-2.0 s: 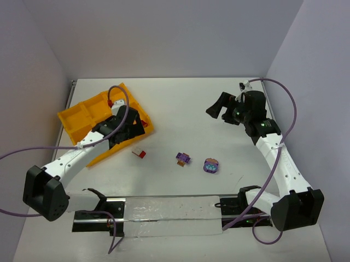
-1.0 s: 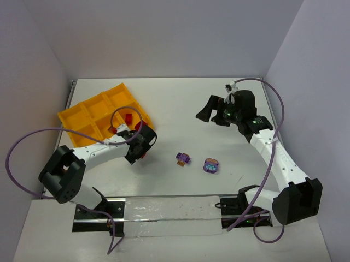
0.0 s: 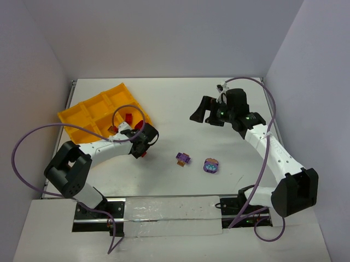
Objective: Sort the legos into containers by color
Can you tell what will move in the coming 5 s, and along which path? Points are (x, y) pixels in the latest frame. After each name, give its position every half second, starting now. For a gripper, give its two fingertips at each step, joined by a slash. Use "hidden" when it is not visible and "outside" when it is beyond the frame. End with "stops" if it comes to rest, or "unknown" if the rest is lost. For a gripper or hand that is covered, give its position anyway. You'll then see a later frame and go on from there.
red curved lego brick: (142, 154) (149, 151) (164, 122) (172, 118) (174, 117) (174, 117) (174, 119) (177, 122) (182, 126) stops
white translucent lego brick: hidden hidden (160, 117) (166, 116) (167, 116) (167, 116) (156, 111) (132, 98) (112, 103) (98, 102) (91, 105)
robot's left gripper: (138, 152)/(142, 148) (147, 148)/(153, 145) (158, 122)/(163, 121) (168, 118)/(169, 117) (169, 117)/(169, 117) (168, 117)/(169, 117) (157, 112)/(157, 112) (130, 102)/(132, 100) (112, 109)/(115, 105) (99, 108)/(102, 103) (89, 108)/(93, 104)
robot's right gripper: (190, 118)/(205, 120) (190, 119)/(204, 122) (182, 123)/(190, 123) (179, 117)/(181, 116) (173, 118)/(173, 117) (172, 116)/(172, 116) (173, 118)/(173, 118) (176, 120)/(179, 121) (180, 124)/(184, 125) stops

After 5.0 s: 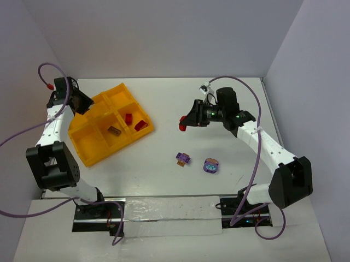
red curved lego brick: (183, 123) (183, 124) (183, 124) (184, 125) (184, 125) (178, 122) (174, 120) (173, 119) (171, 118) stops
white translucent lego brick: (91, 105) (94, 106) (96, 106) (101, 113) (101, 114) hidden hidden hidden hidden (101, 114) (101, 114)
robot's left gripper: (89, 107)/(93, 103) (92, 108)/(95, 104) (93, 107)/(97, 103) (89, 111)/(101, 101) (93, 98)/(107, 89) (119, 115)/(130, 109) (151, 120)/(157, 117) (156, 123)/(159, 123) (162, 123)/(164, 124) (170, 125)/(172, 125) (171, 122)/(172, 122)
robot's right gripper: (181, 123)/(185, 123) (181, 123)/(185, 123) (181, 124)/(186, 124) (182, 124)/(186, 124) (182, 125)/(186, 125) (176, 123)/(180, 123) (171, 120)/(174, 120) (170, 119)/(171, 119) stops

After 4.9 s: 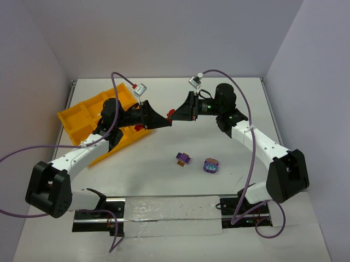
red curved lego brick: (171, 117) (171, 117) (168, 117) (143, 102) hidden (137, 118) (138, 119) (138, 120) (138, 120) hidden (138, 120)
robot's left gripper: (171, 123)/(172, 123) (171, 122)/(172, 122) (168, 123)/(169, 123) (142, 108)/(146, 106) (130, 115)/(135, 112) (127, 116)/(138, 112) (130, 116)/(141, 113) (129, 127)/(141, 125) (132, 133)/(145, 132) (148, 139)/(163, 140) (161, 147)/(176, 151)
robot's right gripper: (168, 117)/(169, 117) (168, 117)/(169, 117) (173, 112)/(179, 115) (201, 104)/(213, 109) (201, 111)/(214, 117) (201, 113)/(214, 118) (199, 116)/(213, 121) (189, 127)/(204, 129) (189, 125)/(205, 128) (191, 125)/(207, 127) (201, 125)/(217, 129)

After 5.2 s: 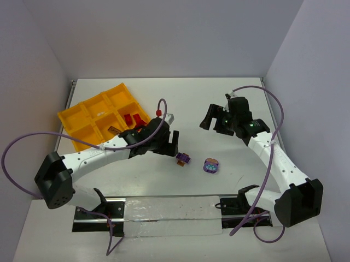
purple lego brick: (183, 158) (183, 158) (183, 158) (183, 158) (185, 158) (184, 158) (183, 158) (179, 158) (171, 149) (165, 131) (168, 130)
brown flat lego plate: (182, 160) (182, 160) (182, 160) (182, 160) (183, 160) (182, 160) (181, 159) (177, 159) (170, 149) (169, 130) (172, 130)
robot's left gripper: (162, 148)/(178, 151) (164, 148)/(180, 145) (170, 156)/(185, 150) (178, 158)/(190, 153) (179, 159)/(188, 155) (178, 160)/(189, 156) (178, 158)/(187, 155) (179, 158)/(184, 157) (161, 147)/(167, 145) (163, 133)/(167, 131) (166, 132)/(171, 130)
robot's right gripper: (201, 125)/(217, 129) (201, 125)/(217, 129) (200, 125)/(217, 129) (200, 126)/(216, 129) (200, 126)/(216, 129) (200, 126)/(216, 129) (200, 126)/(216, 129) (200, 125)/(216, 129) (199, 125)/(215, 129) (179, 126)/(191, 127) (173, 130)/(180, 131)

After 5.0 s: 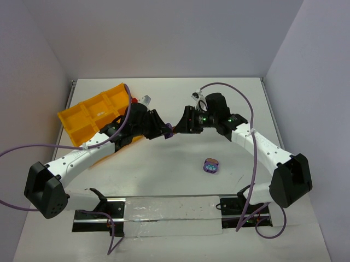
purple lego brick: (168, 130) (169, 130) (151, 128) (121, 129) (99, 135) (89, 138) (90, 142) (91, 143) (87, 142) (85, 142) (88, 142)
brown flat lego plate: (172, 130) (173, 129) (175, 129) (178, 130) (178, 131) (179, 129) (181, 126) (184, 125) (187, 123) stops
robot's left gripper: (166, 132)/(171, 130) (167, 132)/(171, 130) (159, 127)/(164, 125) (120, 130)/(125, 127) (94, 135)/(99, 131) (84, 140)/(89, 136) (86, 141)/(91, 137) (89, 143)/(93, 138) (83, 144)/(87, 139) (80, 144)/(84, 139) (85, 144)/(89, 139)
robot's right gripper: (173, 130)/(180, 131) (174, 130)/(174, 130) (177, 129)/(177, 129) (180, 130)/(180, 130) (180, 130)/(180, 130) (181, 131)/(181, 131) (182, 120)/(182, 120) (184, 124)/(185, 124) (187, 125)/(188, 125) (188, 125)/(188, 125) (185, 123)/(186, 123)

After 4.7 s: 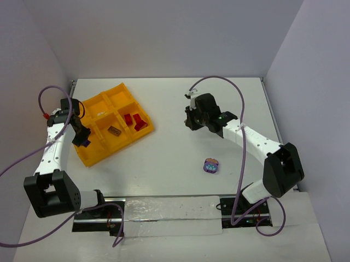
purple lego brick: (85, 142) (89, 142) (94, 147) (96, 151) stops
brown flat lego plate: (187, 122) (185, 121) (187, 120) (178, 121) (167, 125) (157, 128) (156, 129) (155, 127) (155, 125) (151, 122) (121, 118)
robot's left gripper: (81, 144)/(85, 139) (86, 143)/(89, 139) (84, 145)/(92, 135) (94, 127)/(104, 117) (132, 109)/(140, 104) (143, 120)/(146, 117) (152, 127)/(154, 125) (156, 128)/(157, 127) (156, 128)/(157, 128) (156, 127)/(156, 127) (124, 121)/(125, 120)
robot's right gripper: (187, 124)/(188, 123) (185, 123)/(186, 123) (187, 122)/(188, 122) (180, 123)/(181, 122) (162, 124)/(162, 124) (161, 126)/(161, 126) (161, 125)/(161, 125) (159, 123)/(159, 123) (158, 119)/(159, 120) (161, 113)/(168, 118) (182, 107)/(197, 110)

